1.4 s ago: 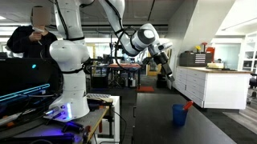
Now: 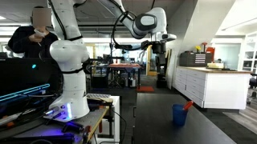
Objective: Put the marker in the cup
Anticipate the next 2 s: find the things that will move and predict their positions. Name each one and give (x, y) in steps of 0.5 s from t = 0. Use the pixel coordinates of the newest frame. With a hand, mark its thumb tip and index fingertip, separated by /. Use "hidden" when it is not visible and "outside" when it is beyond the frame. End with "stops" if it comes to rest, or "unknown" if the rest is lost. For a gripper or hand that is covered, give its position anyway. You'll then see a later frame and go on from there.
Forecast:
human hand on the left: (36, 33)/(42, 37) (34, 34)/(40, 38) (31, 35)/(37, 39) (13, 35)/(22, 40) (4, 32)/(10, 38)

